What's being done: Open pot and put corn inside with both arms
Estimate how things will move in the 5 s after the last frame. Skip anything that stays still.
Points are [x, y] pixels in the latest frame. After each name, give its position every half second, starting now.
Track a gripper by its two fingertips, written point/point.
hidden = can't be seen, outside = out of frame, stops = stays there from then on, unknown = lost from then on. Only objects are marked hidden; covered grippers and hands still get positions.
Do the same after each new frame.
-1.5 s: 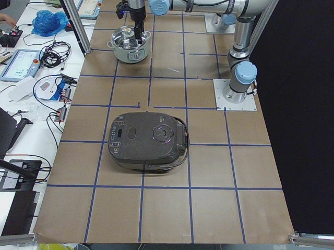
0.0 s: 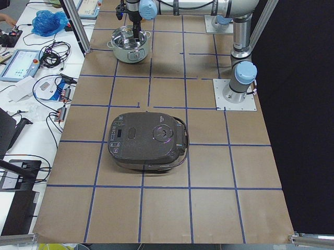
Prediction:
glass pot lid: [129, 37] [129, 37] [129, 37] [129, 37] [127, 38] [121, 46] [116, 56] [120, 70] [122, 81] [124, 86] [125, 91]
left gripper: [137, 42]/[137, 35] [133, 39]/[134, 34] [130, 36]/[130, 32] [128, 35]/[128, 31] [127, 36]/[127, 32] [120, 43]/[121, 40] [116, 52]/[116, 49] [118, 68]/[118, 64] [120, 79]/[120, 75] [121, 84]/[121, 79] [122, 86]/[123, 81]
right gripper: outside outside outside outside outside outside outside outside [131, 38]/[131, 35] [131, 33]/[131, 29] [132, 26]/[132, 21]

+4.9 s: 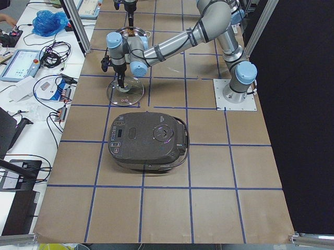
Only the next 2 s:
left gripper: [122, 88]/[123, 83] [124, 71]/[125, 64] [134, 46]/[135, 39] [136, 45]/[137, 39] [138, 45]/[138, 39]
right gripper: [131, 29]/[131, 23] [138, 9]/[138, 4] outside outside outside

